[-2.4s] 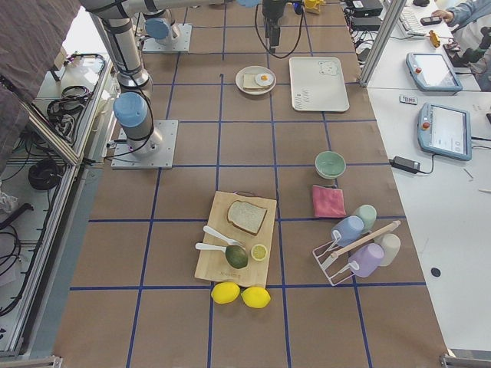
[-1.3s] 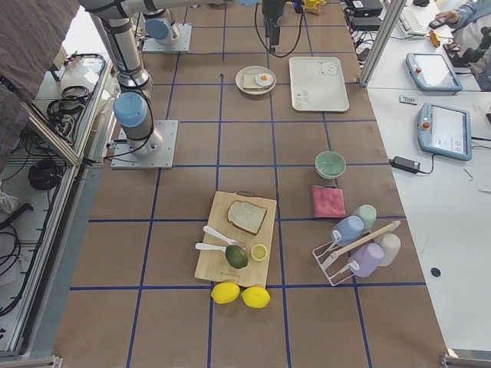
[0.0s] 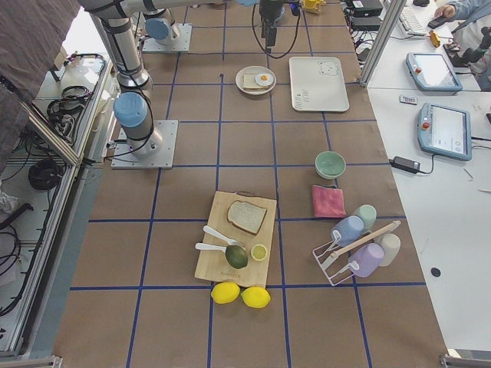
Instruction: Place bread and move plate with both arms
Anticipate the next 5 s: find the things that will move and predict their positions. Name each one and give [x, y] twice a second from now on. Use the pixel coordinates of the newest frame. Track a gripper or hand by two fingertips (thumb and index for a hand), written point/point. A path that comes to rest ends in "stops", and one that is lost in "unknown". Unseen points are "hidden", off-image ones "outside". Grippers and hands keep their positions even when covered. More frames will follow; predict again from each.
person's hand: [437, 12]/[434, 16] [435, 11]/[432, 16] [433, 10]/[429, 17] [430, 9]/[427, 17] [430, 9]/[427, 17] [430, 9]/[426, 17] [429, 9]/[424, 17] [429, 8]/[423, 16] [430, 8]/[424, 14] [433, 11]/[428, 13] [436, 13]/[432, 12]
robot's right gripper: [264, 39]/[268, 53] [267, 61]/[268, 75] [269, 125]/[267, 139] [269, 179]/[267, 195] [256, 199]/[253, 210] [251, 201]/[249, 212] [251, 203]/[249, 213] [250, 205]/[249, 212] [250, 206]/[248, 212] [249, 208]/[248, 209] [248, 201]/[248, 202]

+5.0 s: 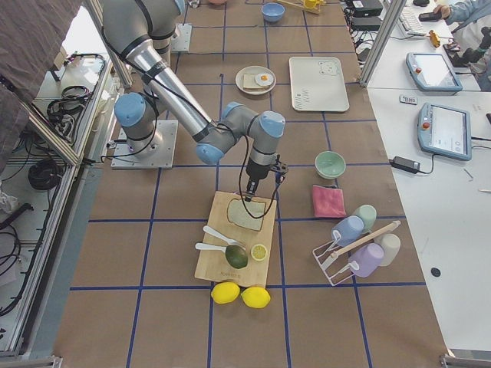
brown-crusted bread slice: [246, 214] [249, 207] [254, 191] [261, 151] [266, 116] [263, 94] [261, 73] [260, 74] stops
robot's right gripper: [248, 201]/[248, 202] [249, 196]/[249, 196] [253, 185]/[253, 185] [261, 151]/[261, 151] [266, 94]/[266, 95] [262, 63]/[262, 63] [259, 61]/[259, 61] [257, 63]/[257, 63] [256, 66]/[256, 66] [256, 66]/[256, 67] [261, 59]/[260, 62]

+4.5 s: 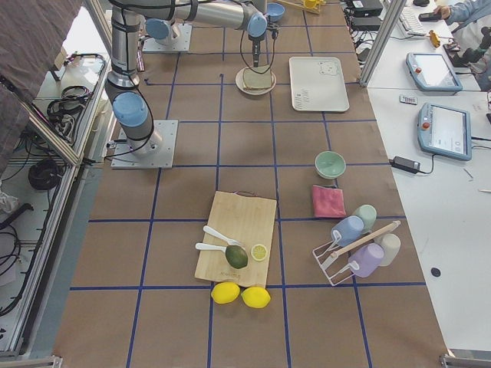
robot's left gripper: outside outside outside outside outside/[253, 4] [264, 18]/[265, 27] [265, 44]/[264, 51] [261, 59]/[260, 64] [258, 65]/[257, 70] [258, 68]/[257, 71] [261, 66]/[261, 66]
robot's right gripper: [255, 66]/[255, 67] [260, 60]/[260, 62] [265, 54]/[266, 64] [277, 62]/[280, 74] [274, 55]/[279, 69] [266, 42]/[271, 56] [260, 45]/[265, 60] [259, 46]/[263, 60] [259, 46]/[263, 61] stops

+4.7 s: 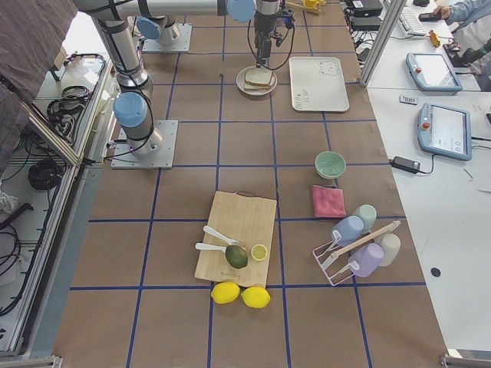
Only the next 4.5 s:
brown-crusted bread slice: [259, 76] [270, 66] [281, 56] [293, 58] [305, 64] [313, 70] [312, 75] stops
round cream plate: [256, 81] [267, 71] [278, 61] [291, 63] [304, 69] [311, 75] [311, 79] stops
pale sandwich base slice: [256, 82] [267, 72] [278, 62] [291, 64] [304, 70] [311, 76] [311, 81] stops
robot's left gripper: [258, 69]/[258, 69] [264, 62]/[264, 62] [274, 51]/[274, 51] [293, 45]/[293, 45] [307, 54]/[307, 54] [310, 66]/[310, 66] [310, 65]/[311, 68] [305, 42]/[307, 48] [292, 8]/[294, 16] outside/[272, 0]
robot's right gripper: [258, 49]/[262, 64] [258, 50]/[262, 64] [260, 49]/[265, 64] [261, 49]/[266, 64] [262, 50]/[266, 64] [261, 50]/[266, 65] [262, 50]/[266, 65] [261, 50]/[266, 65] [265, 49]/[269, 64] [269, 48]/[274, 62]

